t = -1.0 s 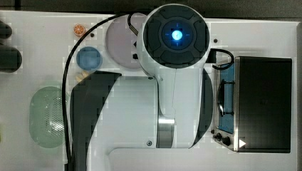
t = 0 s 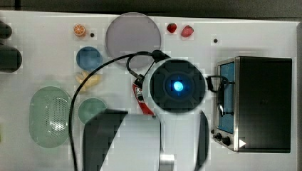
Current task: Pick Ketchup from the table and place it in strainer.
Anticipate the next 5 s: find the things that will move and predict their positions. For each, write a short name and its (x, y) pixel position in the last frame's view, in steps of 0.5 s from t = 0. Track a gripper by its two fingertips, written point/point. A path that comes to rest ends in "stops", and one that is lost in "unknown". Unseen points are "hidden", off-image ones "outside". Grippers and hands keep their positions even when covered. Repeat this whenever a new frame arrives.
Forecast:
red ketchup bottle: (143, 98) (143, 98) (143, 98) (143, 98) hidden hidden hidden hidden (74, 117) (70, 116) (63, 115)
gripper: (172, 103)/(147, 87) (164, 103)/(140, 101) (161, 91)/(139, 95) (160, 95)/(140, 99) (156, 99)/(140, 102) (156, 98)/(143, 101) (157, 97)/(143, 100) (135, 95)/(118, 98) (91, 112)/(73, 115) (56, 122)/(39, 123) (55, 122)/(38, 121)

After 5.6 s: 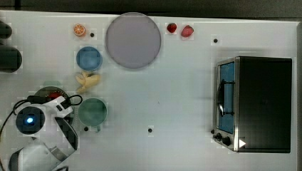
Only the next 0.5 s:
gripper: (65, 120)/(43, 117) (70, 111)/(45, 106)

